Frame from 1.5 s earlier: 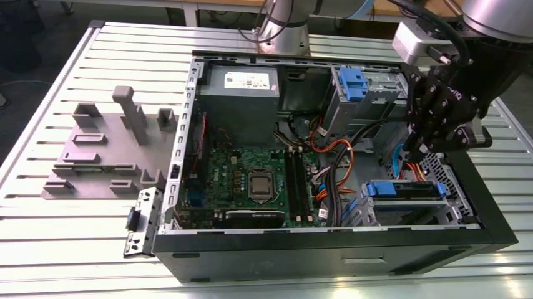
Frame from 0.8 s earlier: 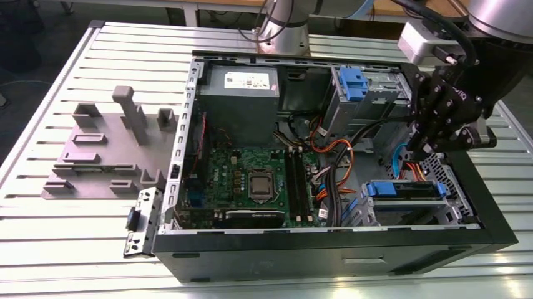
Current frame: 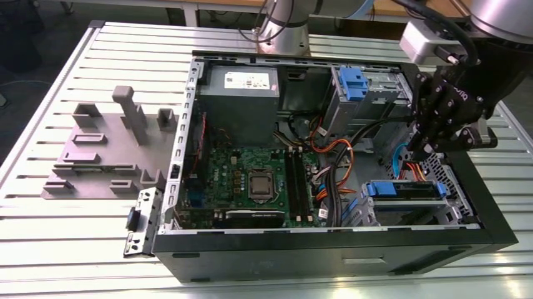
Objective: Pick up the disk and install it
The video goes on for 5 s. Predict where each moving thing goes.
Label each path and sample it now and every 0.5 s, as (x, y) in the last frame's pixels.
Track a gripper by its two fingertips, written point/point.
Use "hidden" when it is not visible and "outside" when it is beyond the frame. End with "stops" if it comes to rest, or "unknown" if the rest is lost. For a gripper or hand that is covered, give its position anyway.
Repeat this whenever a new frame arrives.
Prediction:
gripper: (415, 150)/(419, 157) (414, 150)/(419, 158) (414, 150)/(418, 158) (414, 151)/(418, 158) (415, 153)/(417, 156) (415, 153)/(417, 156) (411, 157)/(413, 160) (409, 160)/(411, 163) stops

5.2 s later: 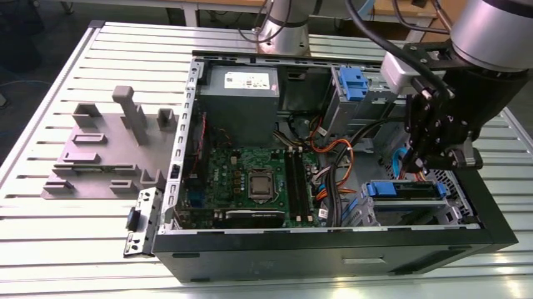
gripper: (410, 165)/(412, 168) (408, 169)/(410, 172) (407, 171)/(409, 175) (408, 174)/(409, 178) stops

